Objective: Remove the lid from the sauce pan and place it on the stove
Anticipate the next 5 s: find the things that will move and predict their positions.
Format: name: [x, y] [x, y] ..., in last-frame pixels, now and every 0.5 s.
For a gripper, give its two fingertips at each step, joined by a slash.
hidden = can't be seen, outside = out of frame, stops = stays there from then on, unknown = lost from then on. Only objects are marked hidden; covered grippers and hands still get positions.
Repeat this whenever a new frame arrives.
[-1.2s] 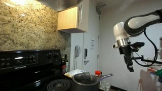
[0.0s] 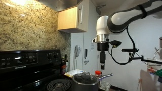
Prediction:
glass saucepan lid: [85, 78] [85, 78] [85, 78] [85, 78] [85, 77] [86, 80] [87, 85] [89, 89] [80, 90] hidden hidden
gripper: [103, 66]/[103, 69] [92, 69]/[88, 71] [87, 72]/[84, 76] [86, 74]/[84, 77] [85, 75]/[85, 76] [86, 69]/[86, 70] [86, 76]/[86, 77] outside outside outside outside

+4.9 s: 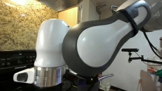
gripper: outside outside outside outside outside outside [54, 81]/outside [71, 51]/[73, 56] [90, 51]/[90, 53] [100, 51]/[99, 53] [104, 55]/[102, 57]

